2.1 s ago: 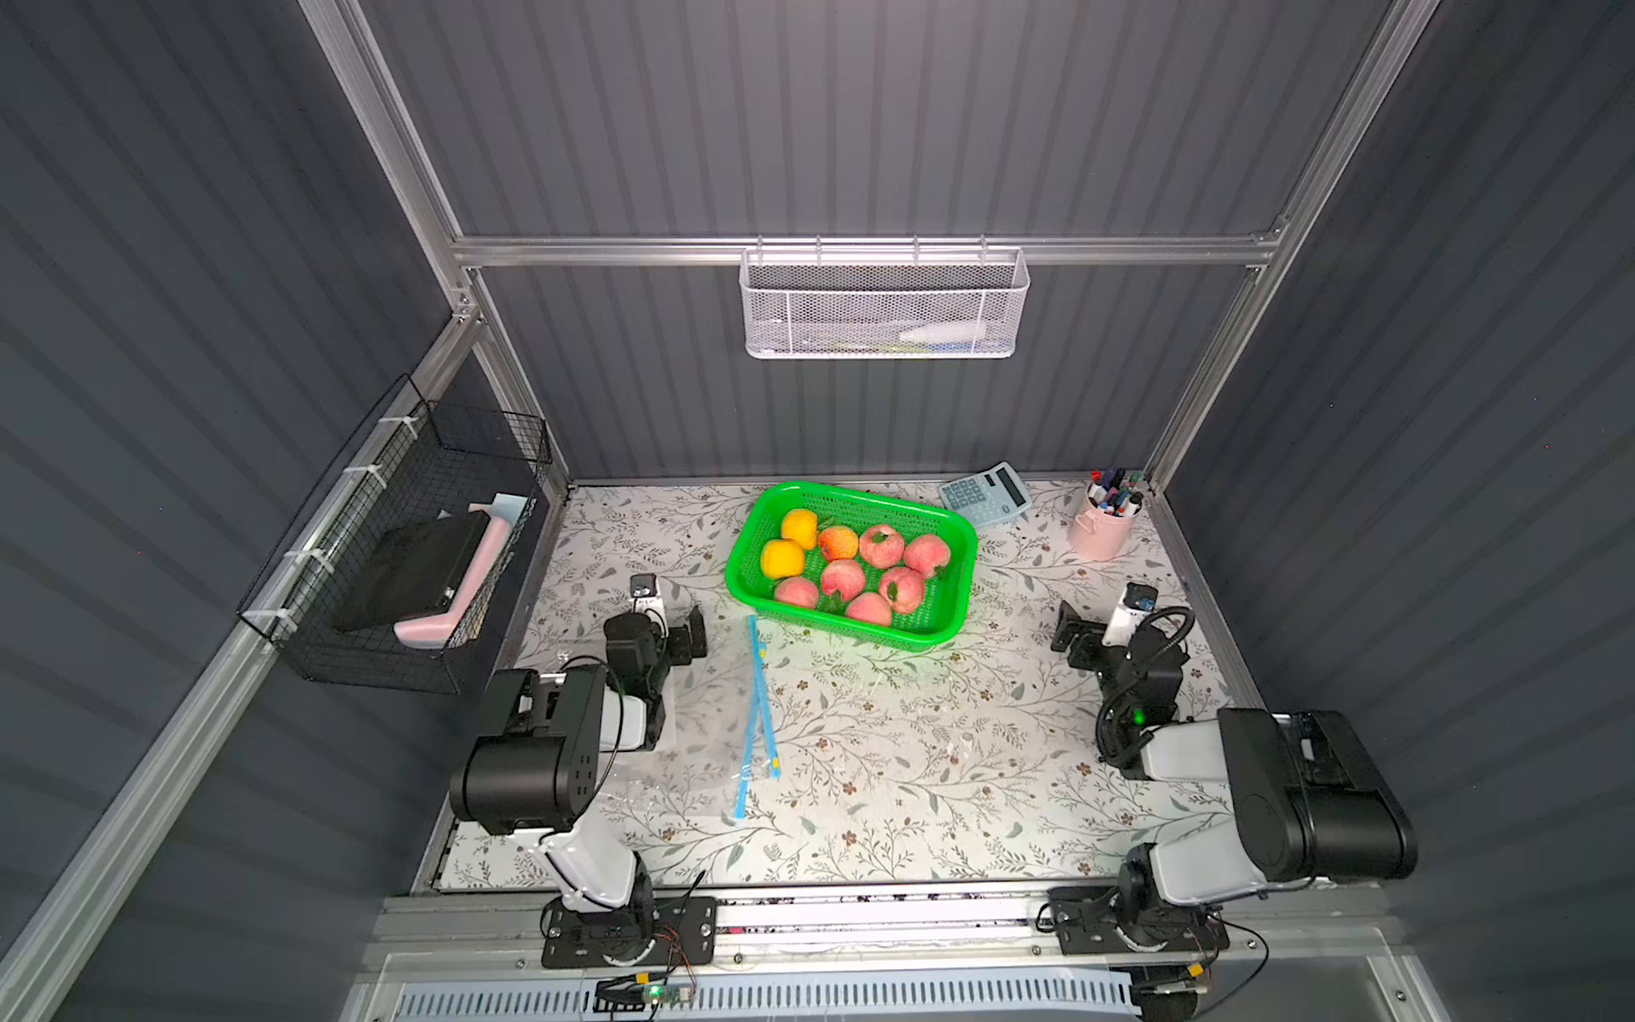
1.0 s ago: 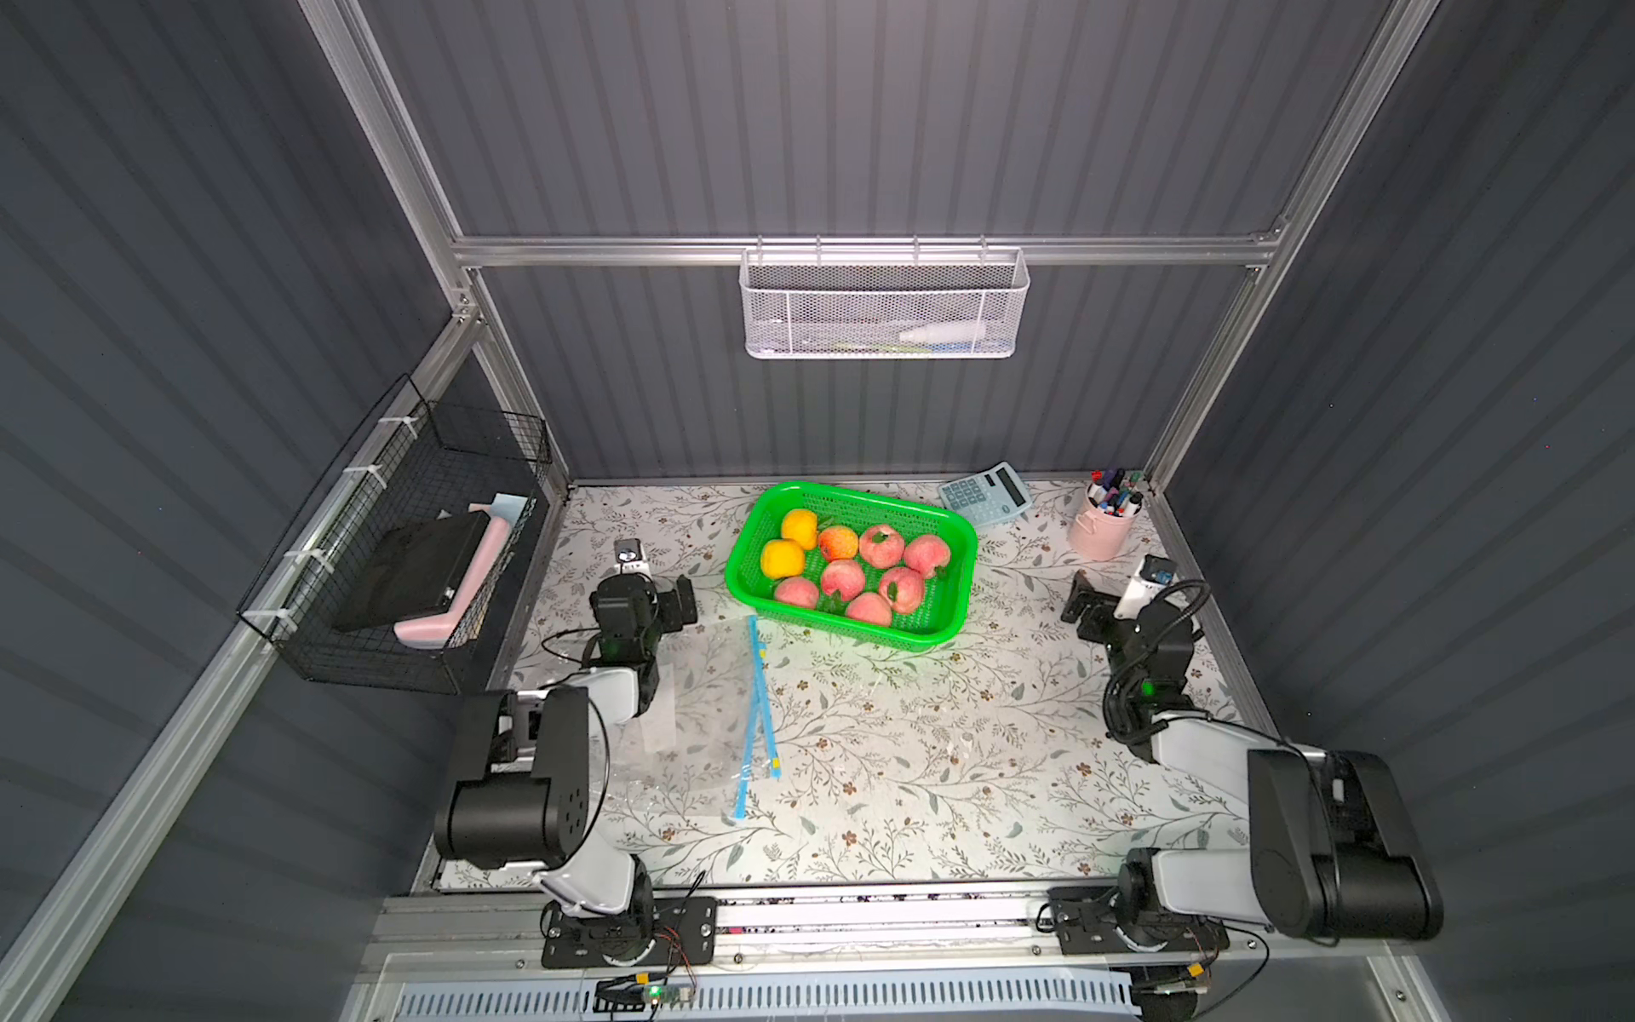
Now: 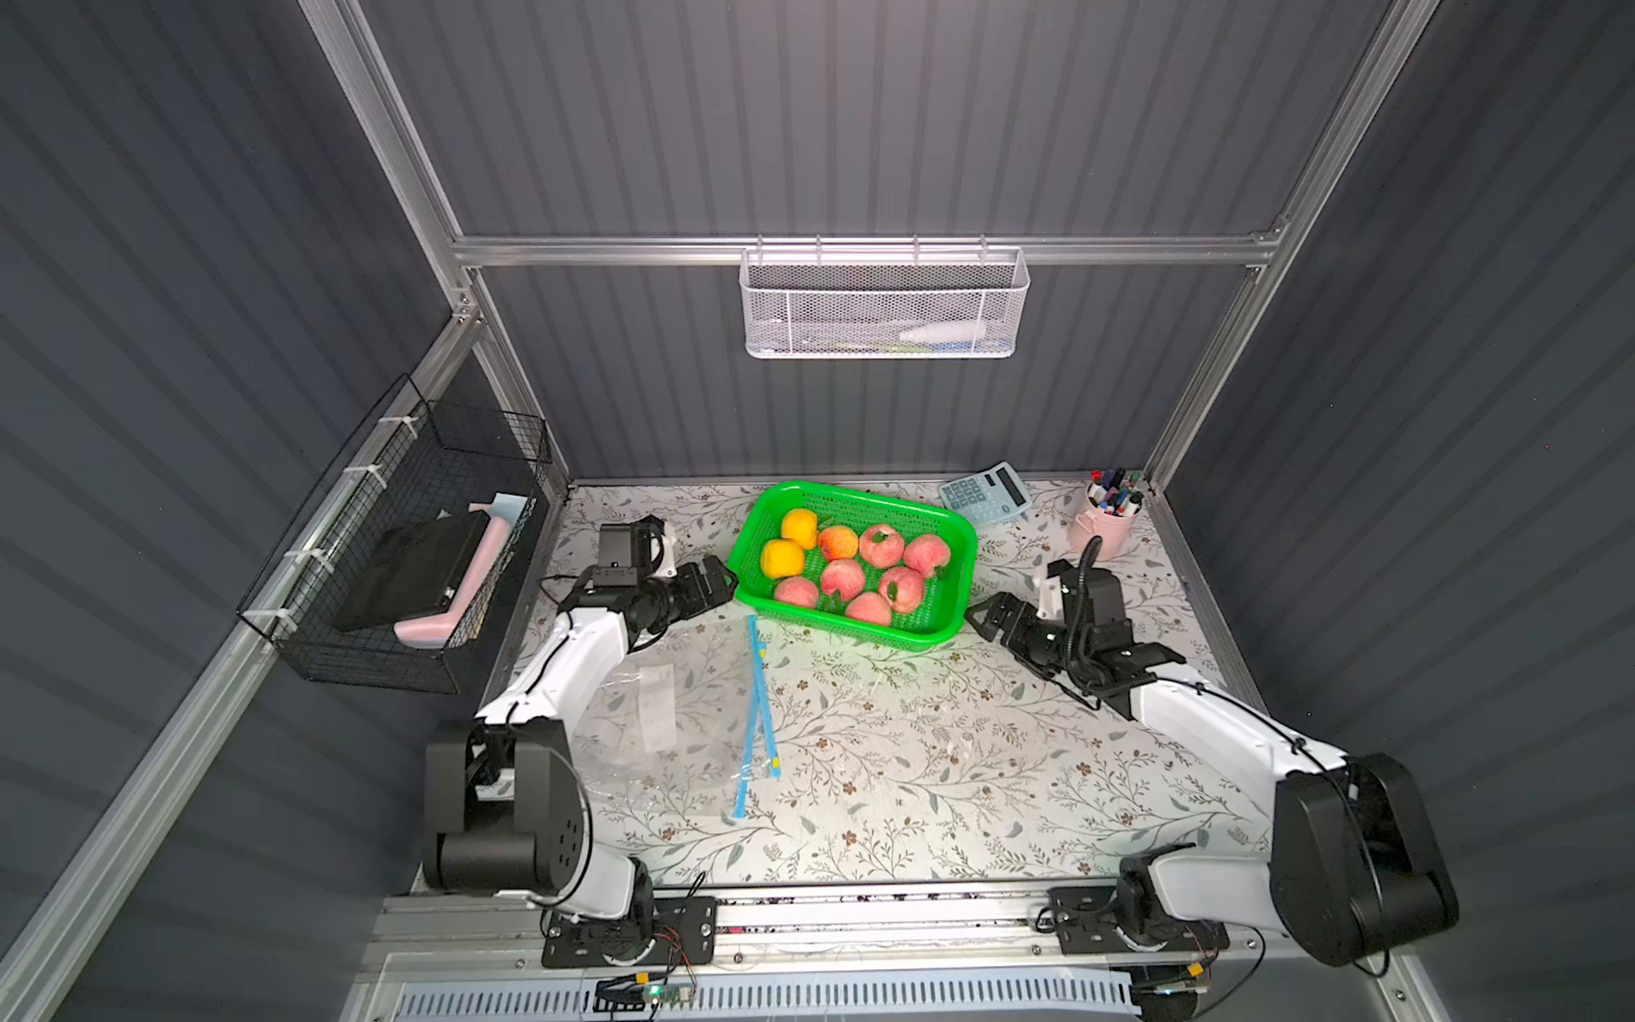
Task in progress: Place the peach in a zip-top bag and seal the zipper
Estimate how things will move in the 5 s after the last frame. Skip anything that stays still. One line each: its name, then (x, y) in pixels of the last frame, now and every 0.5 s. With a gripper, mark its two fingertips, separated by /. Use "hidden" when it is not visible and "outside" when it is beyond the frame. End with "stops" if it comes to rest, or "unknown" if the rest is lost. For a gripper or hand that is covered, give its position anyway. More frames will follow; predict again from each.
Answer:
clear zip-top bag with blue zipper: (685, 703) (685, 703) (685, 703) (685, 703) (685, 703) (685, 703) (684, 703) (688, 701) (712, 695) stops
robot's left gripper: (686, 602)/(736, 580) (731, 570)/(776, 550) (745, 578)/(789, 558) (729, 599)/(778, 579) (714, 657)/(769, 648) (739, 687)/(770, 685) (747, 682)/(756, 681) (759, 671)/(761, 671) (778, 668)/(780, 668) stops
robot's right gripper: (969, 613)/(1007, 641) (938, 592)/(970, 619) (934, 559)/(968, 584) (960, 544)/(1006, 569) (987, 577)/(1032, 602) (982, 576)/(1023, 600) (979, 581)/(1019, 605) (968, 586)/(1005, 608) (863, 648)/(896, 657) (785, 672)/(810, 675) (782, 656)/(794, 658)

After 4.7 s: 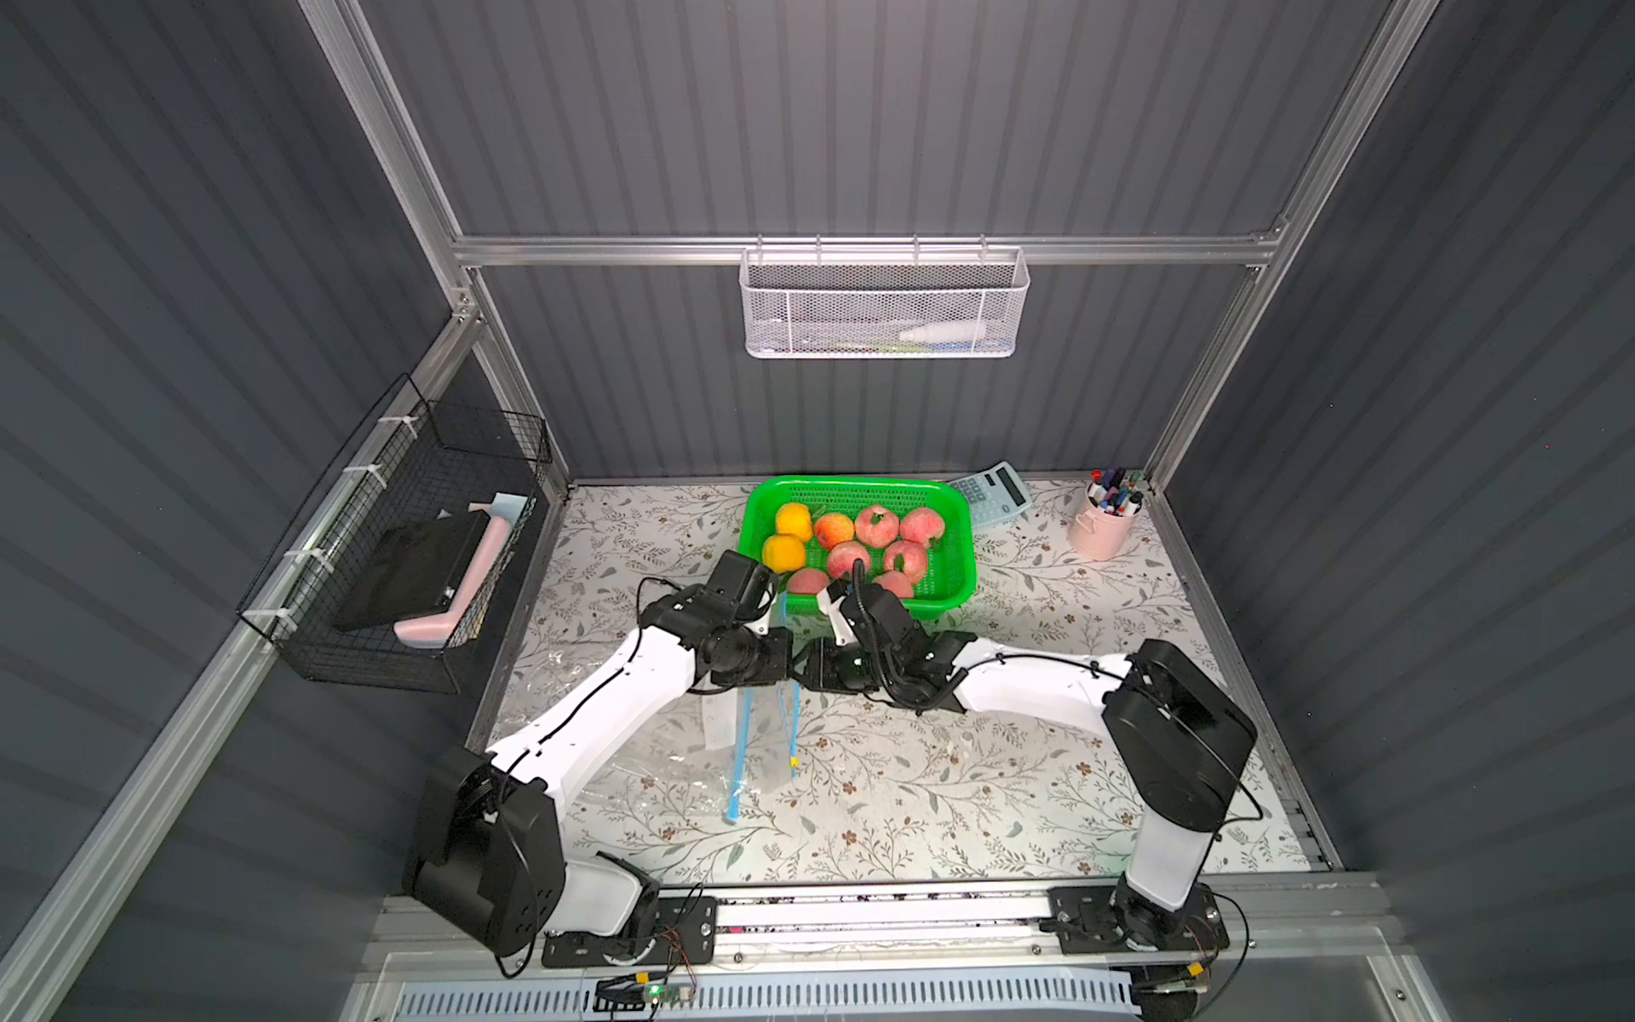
green plastic basket: (856, 547) (856, 547) (856, 547) (856, 547) (856, 547) (856, 547) (856, 547) (856, 547) (886, 558) (909, 565) (910, 565)
clear zip-top bag with blue zipper: (718, 698) (718, 698) (717, 696) (716, 694) (721, 685) (723, 670) (717, 661) (714, 652) (720, 643) stops
pink peach: (904, 562) (904, 562) (904, 562) (904, 562) (904, 562) (904, 562) (904, 562) (904, 562) (930, 568) (951, 574) (953, 572)
pink peach: (876, 526) (876, 526) (876, 526) (876, 526) (876, 526) (876, 526) (876, 526) (876, 526) (902, 537) (920, 544) (920, 544)
pink peach: (848, 562) (848, 562) (848, 562) (848, 562) (848, 562) (848, 562) (848, 562) (848, 562) (874, 573) (893, 580) (894, 580)
yellow-red peach: (833, 531) (833, 531) (833, 531) (833, 531) (833, 531) (833, 531) (833, 531) (833, 531) (859, 542) (876, 549) (876, 549)
pink peach: (922, 529) (922, 529) (922, 529) (922, 529) (922, 529) (922, 529) (922, 529) (922, 529) (948, 537) (969, 542) (971, 542)
pink peach: (807, 585) (807, 585) (807, 585) (807, 585) (807, 585) (807, 585) (807, 585) (807, 585) (833, 596) (854, 605) (856, 606)
pink peach: (892, 588) (892, 588) (892, 588) (892, 588) (892, 588) (892, 588) (892, 588) (892, 588) (915, 598) (936, 607) (940, 608)
yellow-orange fruit: (792, 521) (792, 521) (792, 521) (792, 521) (792, 521) (792, 521) (792, 521) (792, 521) (817, 532) (834, 539) (835, 539)
yellow-orange fruit: (784, 554) (784, 554) (784, 554) (784, 554) (784, 554) (784, 554) (784, 554) (784, 554) (809, 567) (828, 575) (830, 575)
robot's left gripper: (781, 669)/(783, 669) (779, 669)/(781, 669) (759, 689)/(776, 687) (766, 681)/(768, 681) (755, 652)/(756, 652) (734, 622)/(737, 622) (749, 624)/(750, 624) (747, 609)/(749, 609) (762, 608)/(764, 608) (777, 616)/(779, 616) (779, 616)/(781, 616)
robot's right gripper: (786, 670)/(803, 673) (788, 655)/(789, 655) (778, 652)/(779, 652) (788, 655)/(789, 655) (801, 658)/(815, 661) (816, 658)/(831, 660) (795, 621)/(831, 621) (885, 560)/(923, 567) (940, 570)/(976, 583) (944, 568)/(992, 584) (935, 574)/(973, 585)

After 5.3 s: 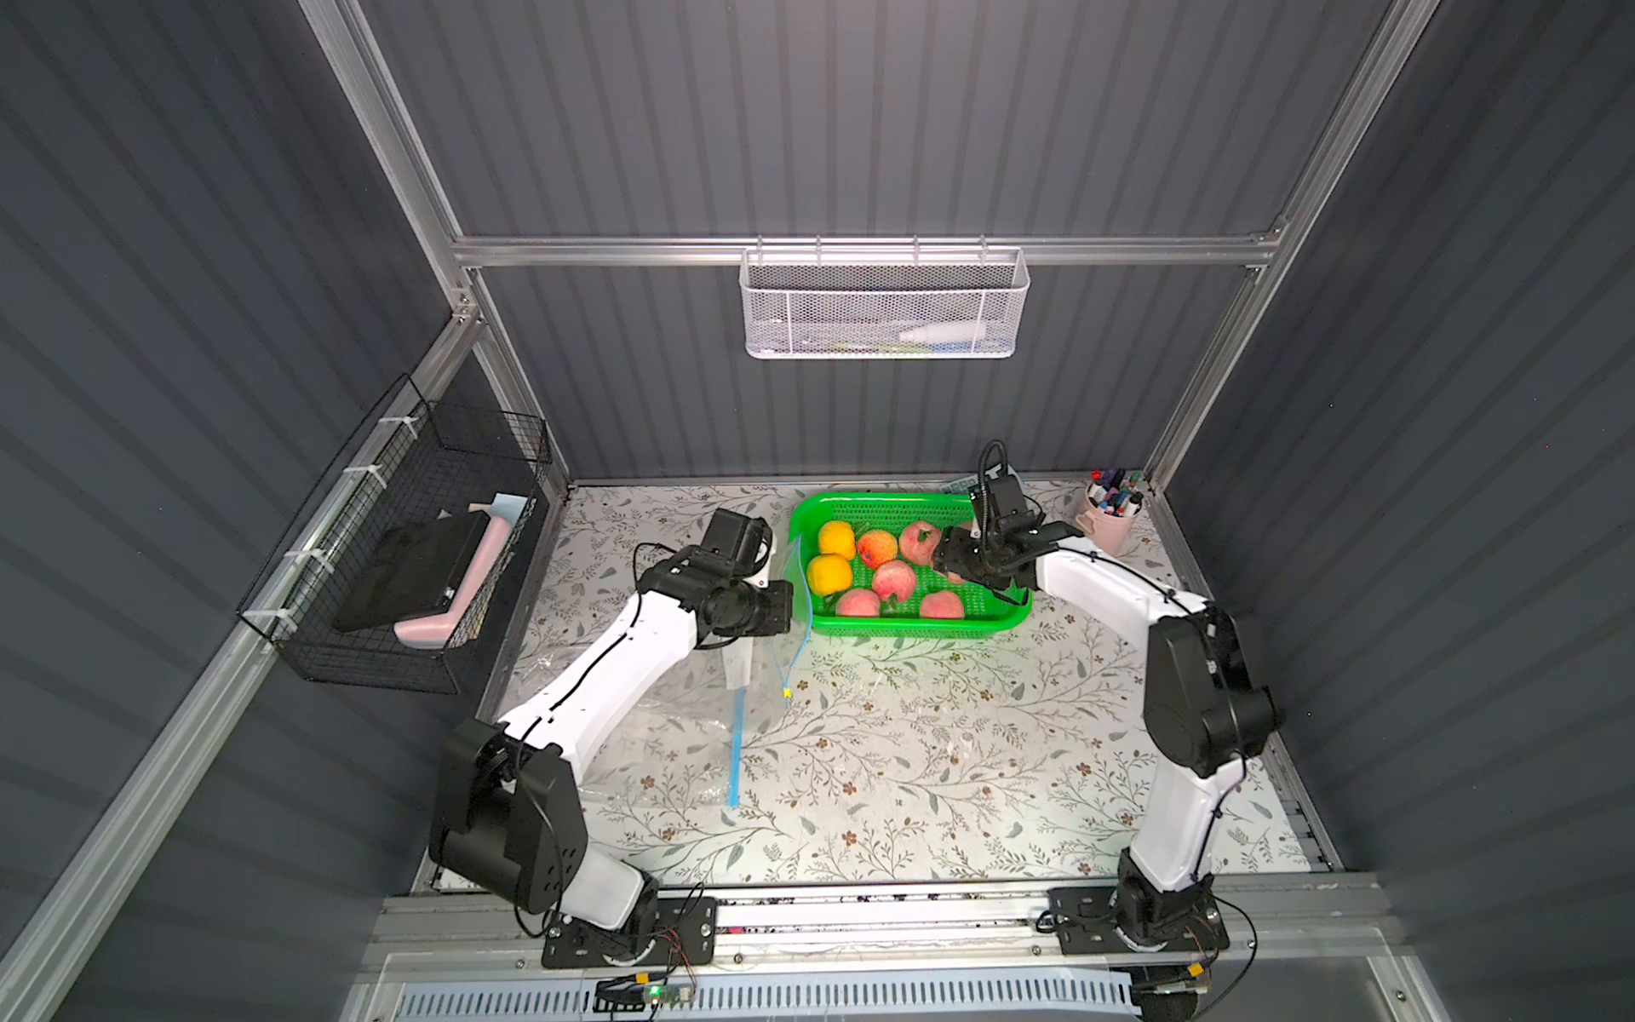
pink peach: (953, 570) (881, 552) (817, 582) (815, 584) (810, 593) (798, 591) (784, 592) (739, 621) (724, 626) stops
robot's left gripper: (782, 615)/(784, 615) (787, 605)/(788, 604) (788, 599)/(790, 599) (784, 584)/(786, 584) (784, 581)/(786, 581) (782, 581)/(784, 581) (772, 579)/(773, 579) (764, 578)/(766, 577) (738, 569)/(740, 569) (758, 577)/(760, 577) (766, 584)/(768, 584)
robot's right gripper: (935, 557)/(971, 568) (861, 563)/(887, 568) (807, 592)/(830, 596) (806, 589)/(835, 588) (791, 593)/(824, 591) (783, 584)/(817, 599) (794, 551)/(830, 564) (809, 573)/(841, 579) (827, 586)/(858, 590) (862, 534)/(919, 541) (904, 543)/(952, 556)

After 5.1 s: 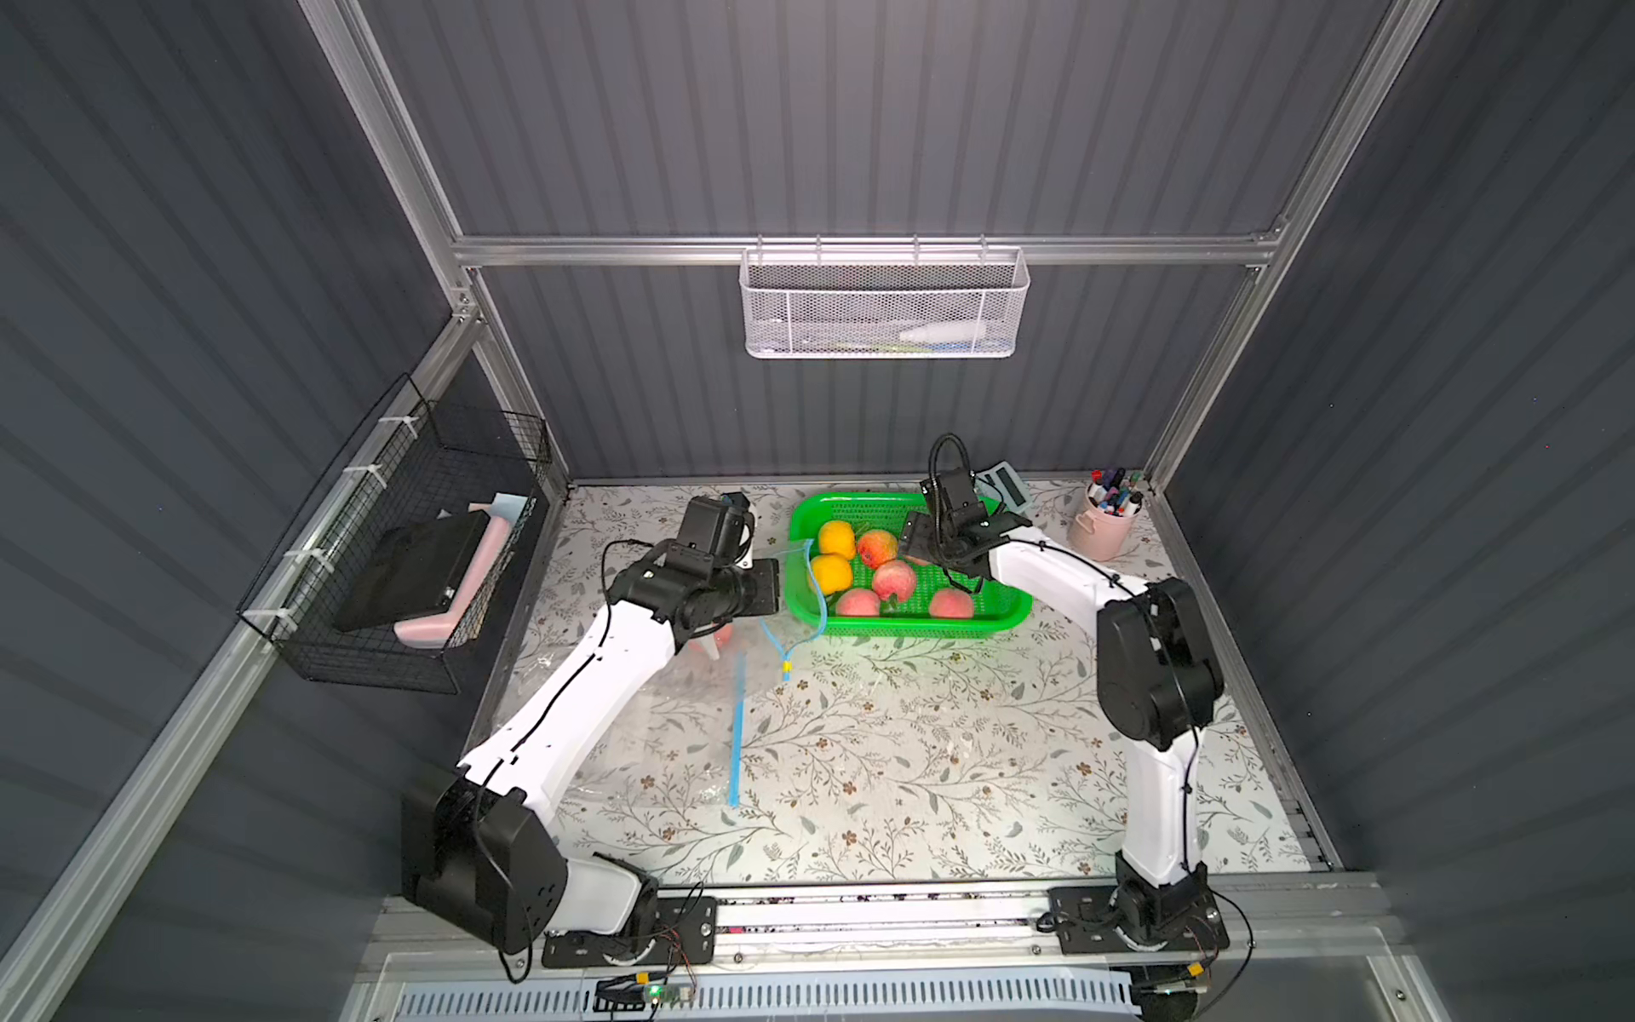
clear zip-top bag with blue zipper: (731, 626) (731, 626) (732, 626) (734, 626) (736, 624) (739, 619) (735, 607) (712, 590) (685, 605) (711, 655) (717, 647)
pink peach: (715, 636) (715, 636) (717, 635) (719, 634) (727, 632) (743, 632) (743, 626) (713, 621) (656, 647) (673, 681) (677, 677)
pink peach: (920, 544) (917, 544) (922, 537) (923, 532) (888, 554) (823, 595) (783, 611) (734, 604) (680, 627) (718, 663) (721, 657)
robot's left gripper: (766, 585)/(767, 585) (766, 583)/(768, 583) (768, 582)/(769, 582) (772, 583)/(774, 583) (774, 582)/(776, 582) (775, 583)/(777, 583) (764, 570)/(766, 570) (695, 532)/(698, 532) (693, 557)/(696, 557) (752, 596)/(754, 596) (761, 586)/(762, 586)
robot's right gripper: (906, 537)/(951, 551) (904, 534)/(943, 549) (905, 531)/(938, 543) (918, 520)/(952, 533) (886, 547)/(913, 554) (817, 592)/(845, 595) (801, 584)/(850, 593) (853, 551)/(901, 561) (868, 567)/(929, 571) (880, 564)/(937, 570) (877, 584)/(924, 585)

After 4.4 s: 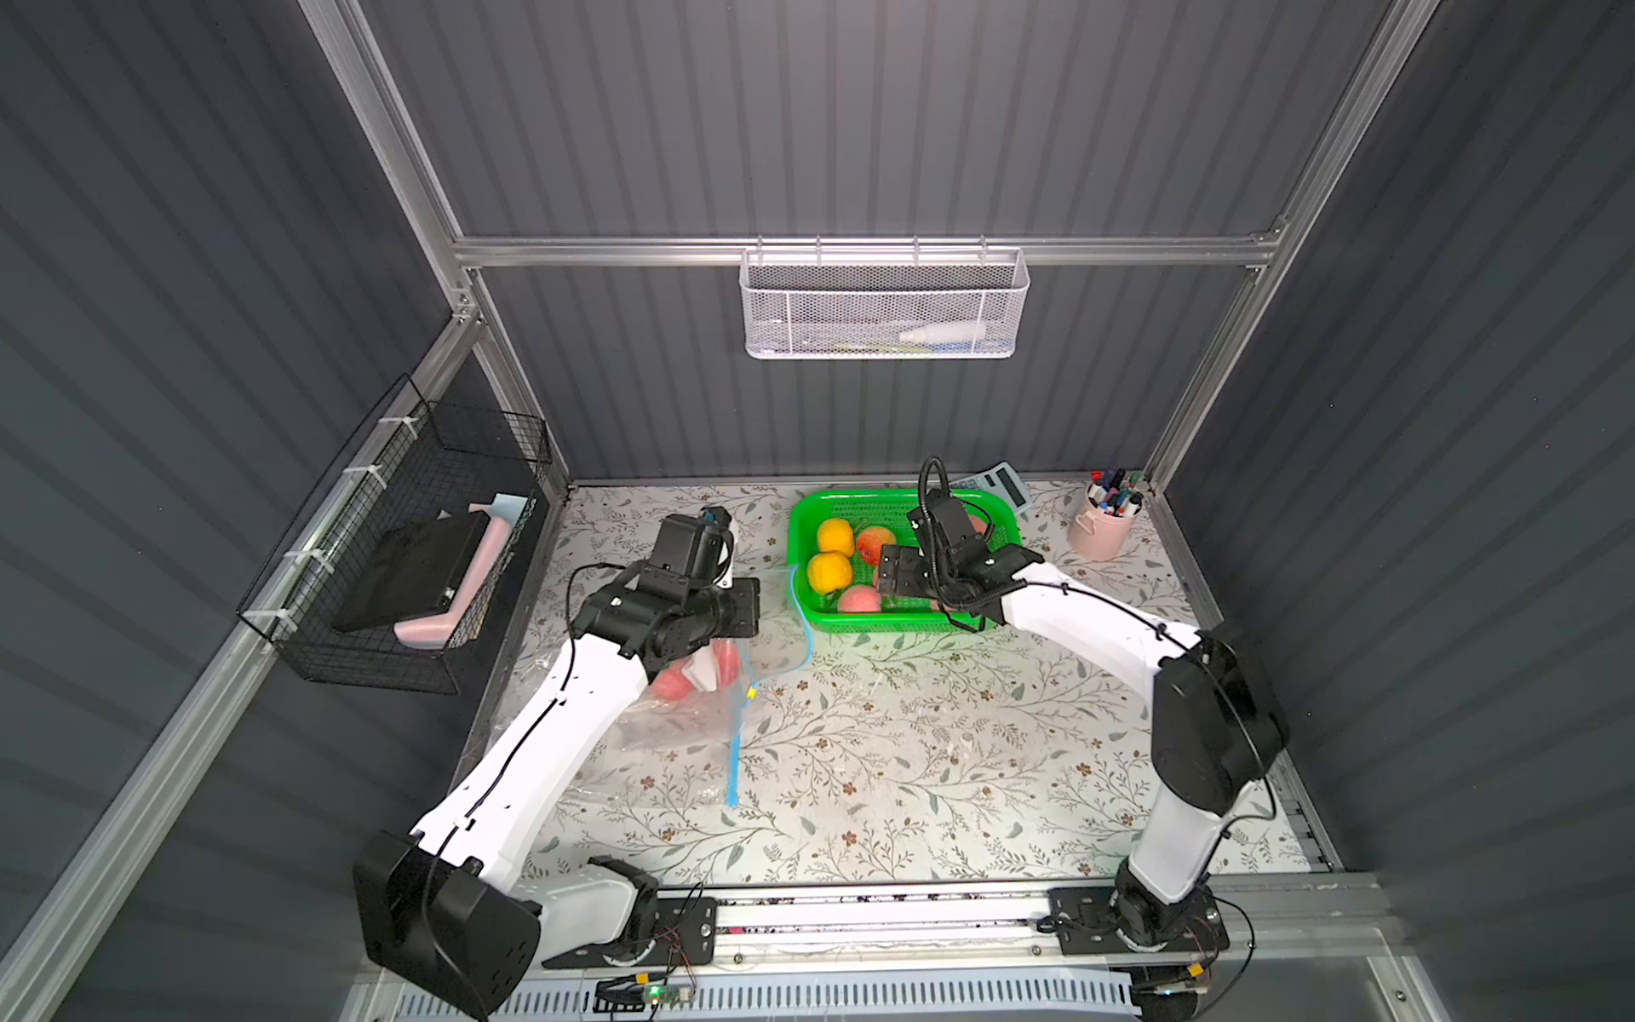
clear zip-top bag with blue zipper: (710, 657) (716, 649) (722, 640) (723, 639) (721, 636) (718, 631) (712, 620) (697, 593) (695, 599) (715, 636) (715, 636)
pink peach: (672, 682) (676, 678) (681, 673) (682, 672) (684, 668) (687, 662) (687, 655) (685, 636) (670, 647) (682, 672) (682, 672)
pink peach: (718, 664) (720, 658) (723, 653) (723, 650) (725, 645) (728, 639) (721, 632) (710, 623) (698, 622) (718, 644) (718, 644)
pink peach: hidden hidden (894, 575) (898, 553) (859, 541) (787, 557) (757, 597) (733, 580) (728, 589) (751, 622) (751, 623)
robot's left gripper: (746, 603)/(748, 603) (760, 587)/(762, 587) (761, 584)/(762, 584) (760, 584)/(762, 584) (752, 579)/(754, 579) (753, 568)/(754, 568) (735, 559)/(737, 559) (687, 544)/(689, 544) (692, 544)/(695, 543) (733, 569)/(735, 569) (736, 571)/(738, 571)
robot's right gripper: (881, 567)/(938, 573) (875, 579)/(923, 581) (877, 577)/(923, 577) (886, 569)/(923, 571) (871, 525)/(904, 526) (775, 573)/(807, 562) (764, 574)/(812, 557) (837, 528)/(892, 529) (862, 538)/(912, 547) stops

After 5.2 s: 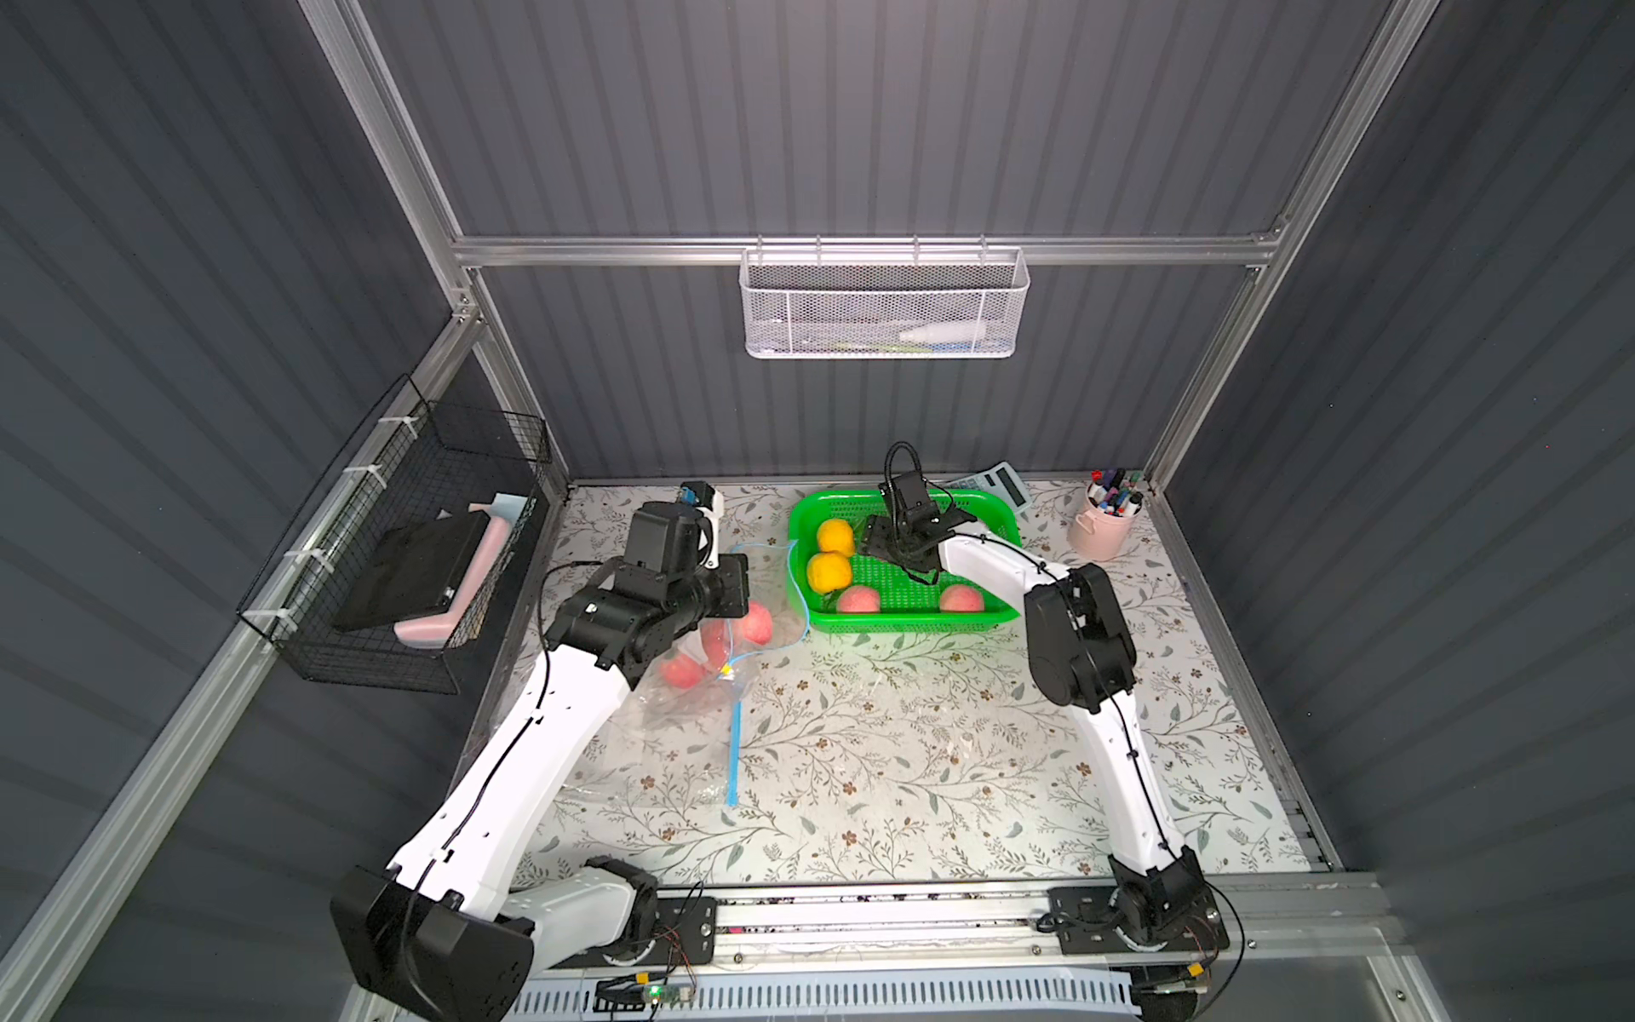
clear zip-top bag with blue zipper: (715, 636) (715, 636) (715, 634) (715, 630) (715, 629) (719, 619) (731, 605) (743, 603) (764, 626) (785, 649) (822, 637)
pink peach: (682, 672) (682, 672) (682, 669) (684, 668) (685, 667) (698, 662) (719, 651) (723, 644) (757, 673) (790, 702) (832, 690)
pink peach: (718, 644) (718, 644) (718, 639) (718, 635) (718, 634) (723, 632) (734, 631) (741, 636) (778, 659) (815, 683) (851, 674)
pink peach: (751, 623) (751, 623) (751, 618) (749, 615) (750, 614) (750, 615) (752, 619) (761, 634) (796, 655) (831, 675) (872, 666)
yellow-red peach: (876, 544) (881, 537) (912, 503) (828, 540) (782, 581) (770, 604) (771, 604) (769, 618) (767, 645) (764, 672) (797, 665)
robot's left gripper: (736, 571)/(738, 571) (736, 571)/(738, 571) (733, 565)/(735, 565) (730, 561)/(732, 560) (734, 559)/(736, 558) (728, 554)/(731, 554) (722, 550)/(724, 551) (734, 545)/(736, 546) (749, 560)/(750, 562) (750, 566)/(765, 580) (739, 539)/(797, 571)
robot's right gripper: (864, 540)/(903, 552) (871, 537)/(902, 545) (896, 509)/(930, 516) (830, 537)/(860, 532) (762, 597)/(798, 583) (789, 554)/(834, 538) (847, 546)/(887, 524) (832, 596)/(854, 553) (807, 629)/(813, 582) (809, 608)/(809, 606) (857, 602)/(857, 601)

